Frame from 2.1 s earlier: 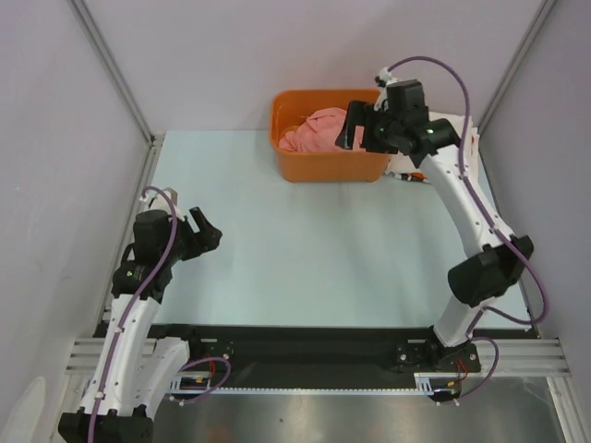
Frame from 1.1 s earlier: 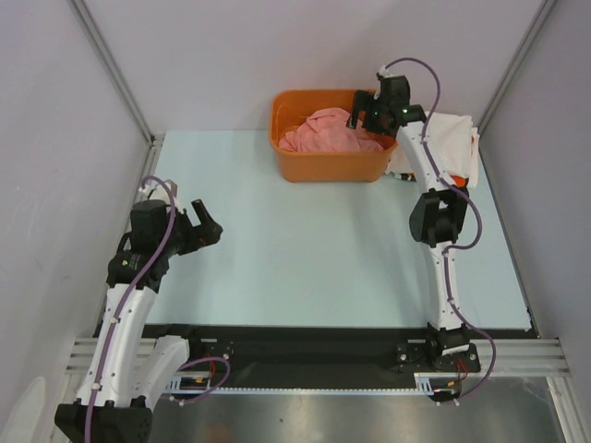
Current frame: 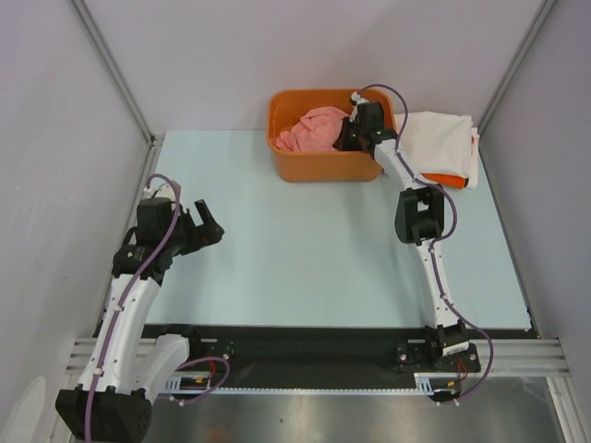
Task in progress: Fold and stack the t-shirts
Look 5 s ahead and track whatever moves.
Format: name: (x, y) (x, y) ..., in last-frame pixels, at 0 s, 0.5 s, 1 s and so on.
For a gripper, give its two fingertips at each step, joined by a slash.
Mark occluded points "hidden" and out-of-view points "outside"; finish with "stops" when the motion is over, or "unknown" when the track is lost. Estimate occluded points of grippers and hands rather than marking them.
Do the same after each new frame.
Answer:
salmon pink t-shirt: (323, 133) (315, 100) (309, 79) (313, 96) (316, 144) (298, 194) (299, 194) (298, 192) (271, 187) (289, 201) (330, 221)
dark rose t-shirt: hidden (330, 134) (325, 126) (329, 134) (329, 149) (336, 152) (336, 152) (336, 152) (334, 153) stops
robot's right gripper: (336, 146)/(338, 147) (325, 66)/(327, 66) (332, 50)/(335, 50) (334, 51)/(336, 52) (311, 130)/(319, 129) (321, 169)/(348, 162) (284, 211)/(310, 204) (295, 201)/(296, 201) (247, 162)/(247, 162) (364, 166)/(391, 170) (321, 175)/(353, 176)

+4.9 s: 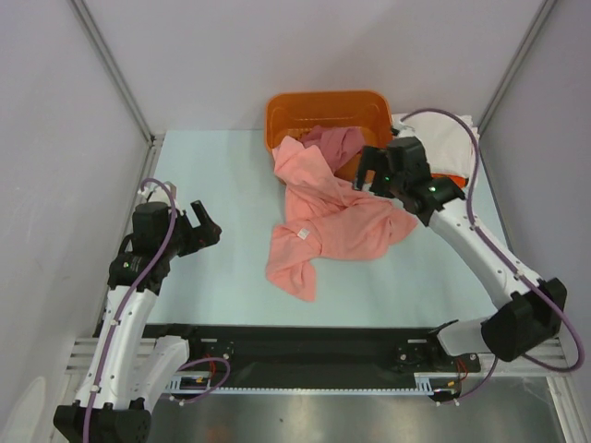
salmon pink t-shirt: (330, 221) (330, 221) (330, 221) (327, 224) (318, 232) stops
dark rose t-shirt: (331, 152) (331, 152) (331, 152) (330, 152) (329, 152) (329, 152) (328, 153) (326, 153) (325, 154) (304, 157) (260, 163)
orange plastic bin: (329, 136) (329, 136) (329, 136) (329, 136) (329, 136) (329, 136) (329, 136) (328, 137) (327, 137) (303, 143) (253, 153)
robot's left gripper: (188, 239)/(219, 228) (188, 239)/(219, 228) (189, 239)/(219, 229) (189, 239)/(219, 229) (189, 239)/(219, 229) (213, 181)/(241, 169) (253, 146)/(278, 136) (260, 152)/(275, 146) (247, 150)/(273, 140) (264, 151)/(274, 147) (215, 170)/(217, 168)
robot's right gripper: (354, 180)/(386, 186) (280, 157)/(309, 154) (290, 164)/(290, 164) (293, 221)/(293, 221) (348, 248)/(349, 248) (354, 250)/(386, 253) (374, 255)/(406, 261) (378, 261)/(410, 267) (371, 261)/(403, 266) (371, 265)/(402, 268) (366, 270)/(398, 273)

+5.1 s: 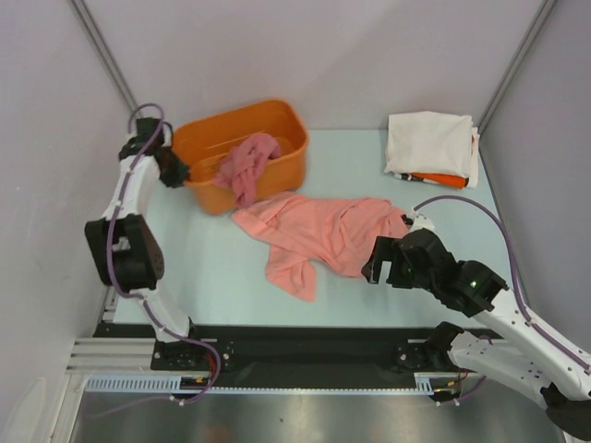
salmon pink t-shirt: (319, 235) (319, 235) (319, 235) (319, 235) (319, 235) (319, 235) (319, 235) (319, 235) (319, 235) (316, 231) (338, 214)
dark rose t-shirt: (248, 165) (191, 172) (181, 142) (193, 159) (188, 164) stops
orange plastic bin: (240, 156) (179, 162) (169, 136) (179, 149) (179, 155) stops
robot's left gripper: (186, 183)/(188, 181) (155, 225)/(156, 222) (155, 198)/(155, 190) (170, 202)/(170, 177) (160, 190)/(159, 156) (147, 179)/(161, 148) (233, 252)/(264, 246) (263, 293)/(292, 293) (290, 292)/(314, 293) (305, 292)/(305, 292) (217, 215)/(217, 215)
robot's right gripper: (363, 270)/(395, 273) (357, 272)/(388, 274) (359, 277)/(391, 278) (360, 276)/(392, 277) (361, 276)/(392, 277) (353, 274)/(385, 277) (350, 270)/(375, 273) (355, 268)/(359, 268) (356, 268)/(356, 268) (361, 253)/(361, 253) (445, 152)/(445, 152)

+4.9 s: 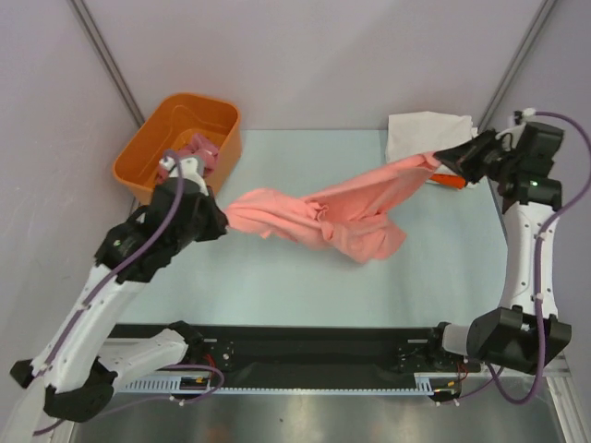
salmon pink t-shirt: (337, 211) (342, 234) (330, 234) (324, 235) (316, 254) (316, 254) (316, 254) (316, 255) (313, 215) (304, 229) (298, 264)
robot's left gripper: (229, 218)/(229, 218) (189, 212)/(189, 212) (194, 238)/(194, 238) (196, 215)/(196, 215) (208, 270)/(208, 270) (207, 270)/(207, 270) (207, 270)/(207, 270) (206, 270)/(206, 270) (176, 208)/(176, 208) (95, 183)/(95, 183) (63, 187)/(63, 187)
robot's right gripper: (435, 155)/(435, 155) (461, 150)/(461, 150) (425, 134)/(425, 134) (429, 203)/(429, 203) (397, 236)/(415, 260) (357, 192)/(375, 197) (344, 209)/(360, 211) (346, 215)/(346, 215) (385, 141)/(385, 141) (489, 189)/(489, 189) (524, 204)/(524, 204)

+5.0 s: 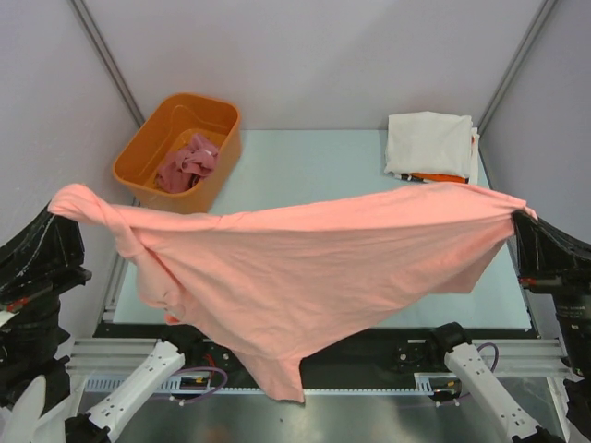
salmon pink t-shirt: (295, 267) (334, 239) (362, 260) (362, 260) (362, 260) (355, 255) (338, 242) stops
dark rose t-shirt: (187, 164) (187, 164) (187, 164) (187, 164) (187, 164) (182, 164) (169, 164) stops
orange plastic bin: (179, 155) (179, 155) (179, 155) (179, 155) (179, 155) (174, 155) (163, 155) stops
robot's left gripper: (66, 187)/(66, 187) (208, 87)/(209, 88) (227, 154)/(259, 157) (239, 211)/(265, 209) (267, 224)/(276, 222) (269, 216)/(269, 216) (234, 186)/(243, 183) (233, 198)/(258, 193) (255, 291)/(286, 300) (253, 331)/(283, 335) (281, 328)/(281, 328)
robot's right gripper: (521, 204)/(521, 204) (457, 121)/(457, 121) (430, 187)/(461, 202) (413, 219)/(441, 236) (408, 219)/(435, 236) (404, 226)/(430, 242) (401, 226)/(426, 242) (405, 223)/(431, 241) (411, 229)/(436, 248) (411, 234)/(435, 254) (410, 240)/(434, 261)

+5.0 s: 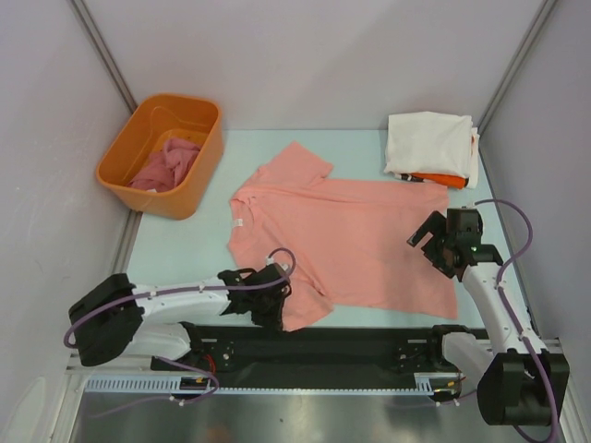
salmon pink t-shirt: (339, 241) (341, 231) (336, 224) (331, 218) (331, 218) (331, 218) (331, 219) (336, 227) (335, 223) stops
robot's left gripper: (281, 326)/(281, 326) (244, 256)/(244, 256) (233, 249)/(233, 249) (234, 249)/(234, 249) (234, 247)/(234, 247) (234, 247)/(234, 247) (230, 243)/(230, 243) (231, 280)/(231, 280) (240, 239)/(240, 239) (242, 207)/(261, 202) (221, 256)/(248, 244)
robot's right gripper: (409, 241)/(433, 262) (394, 262)/(419, 282) (390, 231)/(416, 247) (404, 208)/(432, 223) (424, 263)/(443, 283) (428, 258)/(431, 262) (444, 235)/(444, 235) (453, 267)/(453, 267) (449, 258)/(449, 258) (435, 224)/(452, 250) (429, 250)/(445, 277)

